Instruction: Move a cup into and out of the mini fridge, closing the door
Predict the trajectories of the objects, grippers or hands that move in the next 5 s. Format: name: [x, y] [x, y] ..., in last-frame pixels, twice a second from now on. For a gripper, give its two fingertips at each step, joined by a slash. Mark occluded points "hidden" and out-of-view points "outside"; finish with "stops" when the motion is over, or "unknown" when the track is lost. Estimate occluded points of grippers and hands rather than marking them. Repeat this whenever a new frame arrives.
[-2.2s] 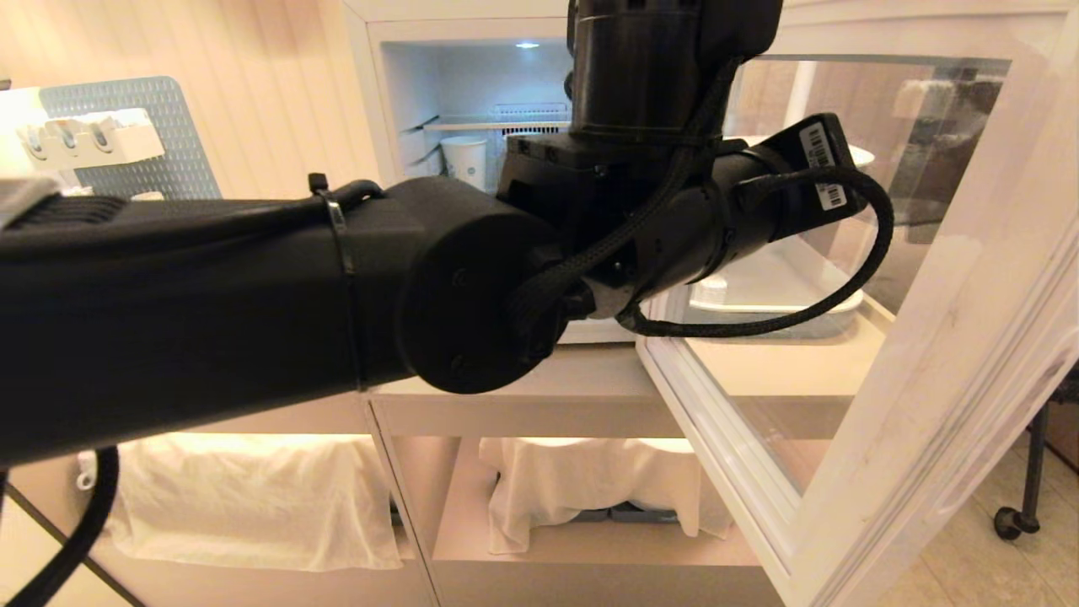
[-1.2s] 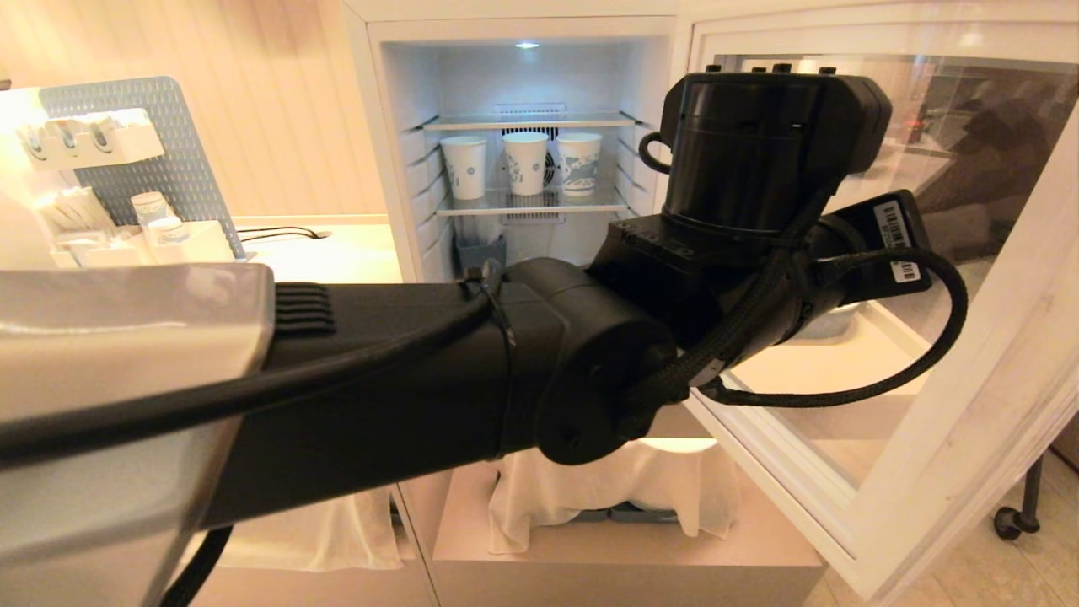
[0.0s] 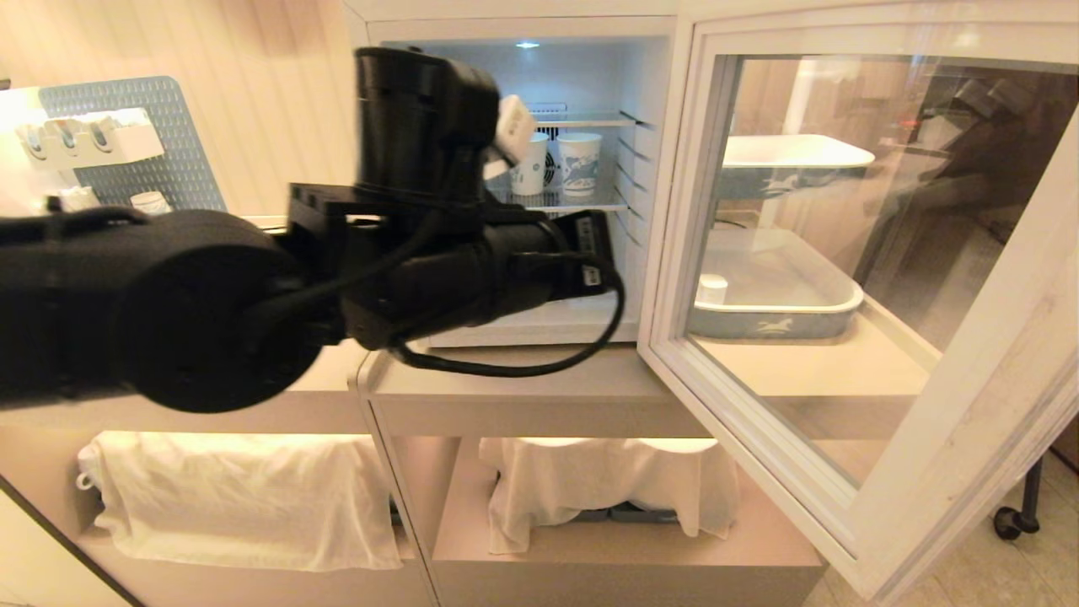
robot's left gripper: [606, 244]/[610, 244] [400, 304]/[403, 303] [193, 475]/[196, 477] outside outside outside outside stops

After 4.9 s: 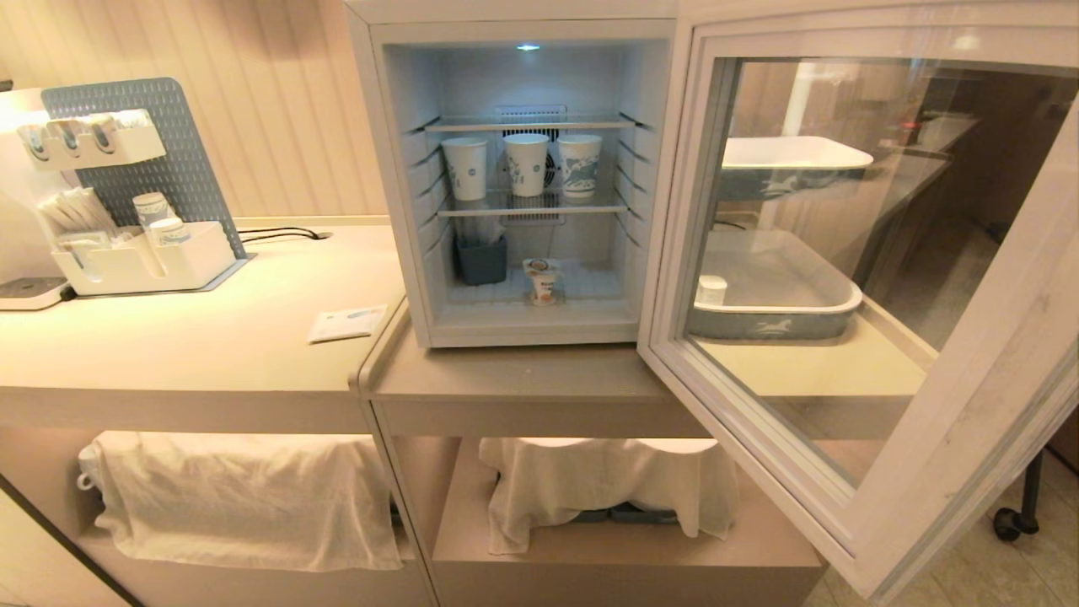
small printed yogurt cup: [541, 282] [540, 273] [543, 266] [553, 262] [563, 258] [598, 256] [649, 254] [701, 253] [729, 253] [751, 256] [764, 266]
white-framed glass fridge door: [877, 266] [850, 247] [836, 233] [840, 225] [843, 217] [878, 215] [934, 217] [989, 219] [1018, 221] [1039, 226] [1051, 235]

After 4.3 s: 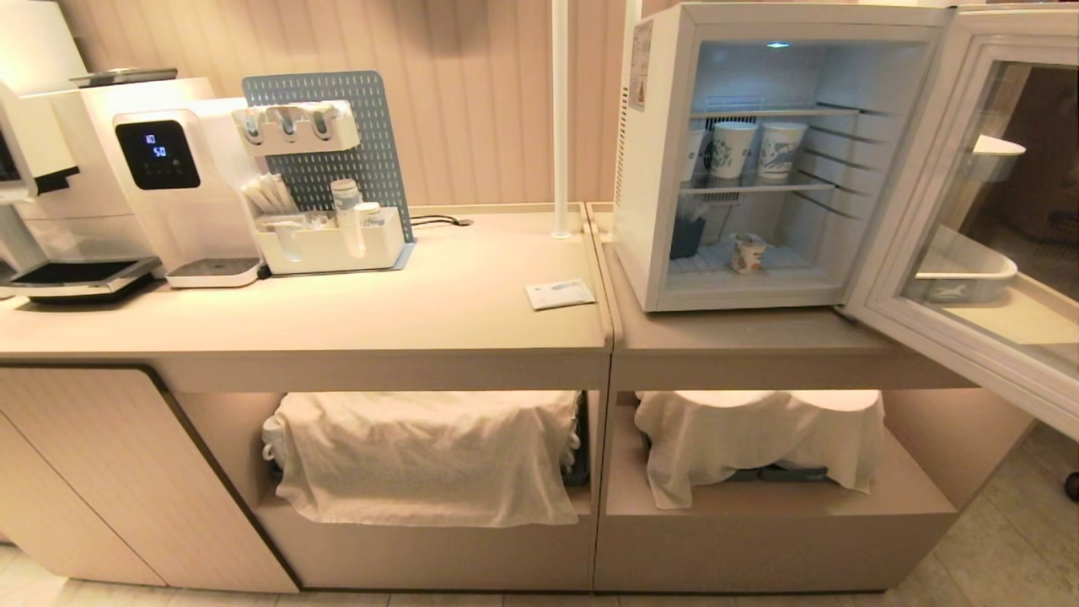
small printed yogurt cup: [747, 253] [760, 263] [772, 272] stops
white-framed glass fridge door: [1035, 223] [1047, 232] [1059, 242] stops
robot's right gripper: outside outside outside outside outside outside [1028, 317]/[1030, 318] [941, 359]/[943, 360] [846, 342]/[848, 342] [807, 311]/[809, 311] [788, 303]/[790, 303]

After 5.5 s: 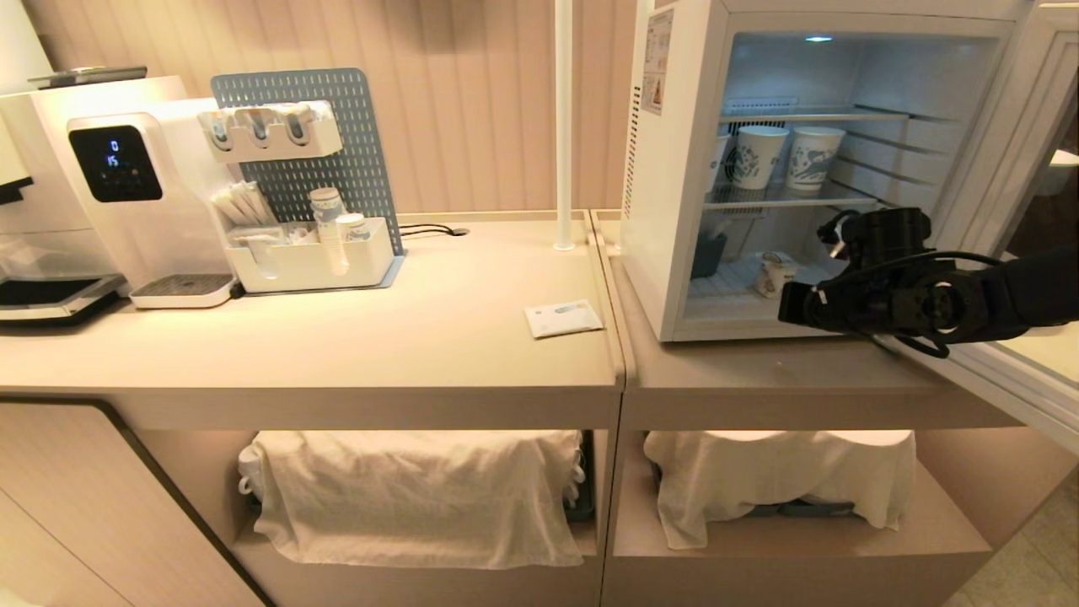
robot's right gripper: [791, 316]/[793, 317] [795, 307]/[797, 308] [830, 274]/[832, 274] [834, 271]/[836, 271] [806, 284]/[808, 284] [787, 304]/[804, 305] [774, 301]/[822, 304] [763, 282]/[821, 286] [750, 285]/[810, 289] [740, 289]/[799, 293] [757, 288]/[781, 289]

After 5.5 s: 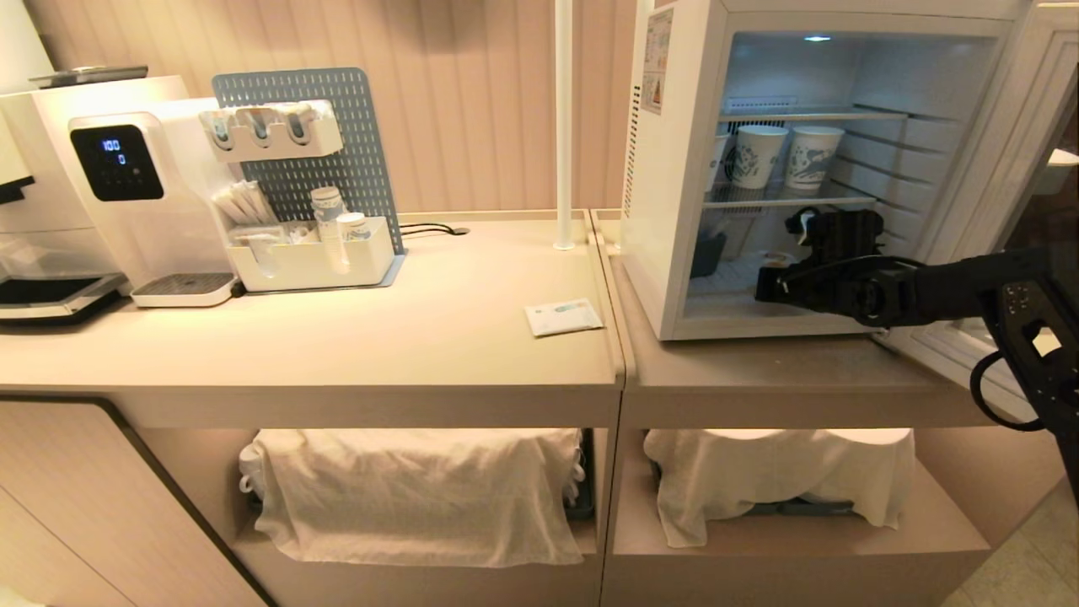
small printed yogurt cup: [776, 275] [804, 284] [864, 323] [935, 375] [1014, 437] hidden hidden hidden hidden hidden hidden
robot's right gripper: [768, 289]/[778, 290] [787, 301]/[799, 302] [826, 310]/[839, 309] [907, 372]/[923, 370] [998, 462]/[1018, 459] [1069, 555]/outside outside outside outside outside outside

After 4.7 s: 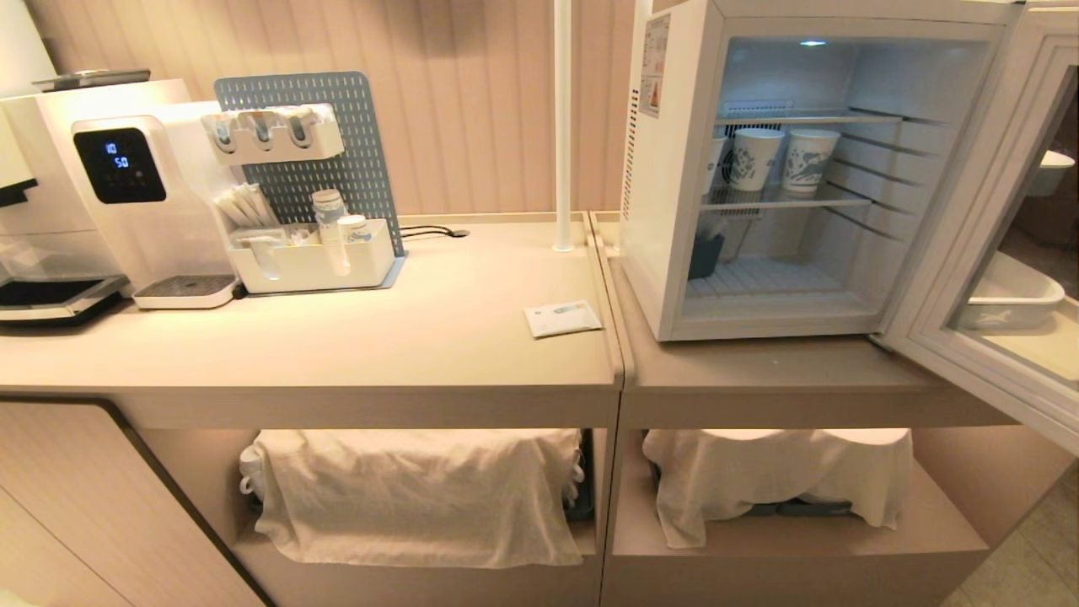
white-framed glass fridge door: [1062, 244] [1062, 244] [1063, 244] [1065, 248] [1072, 266] [1076, 289] [1077, 312] hidden hidden hidden hidden

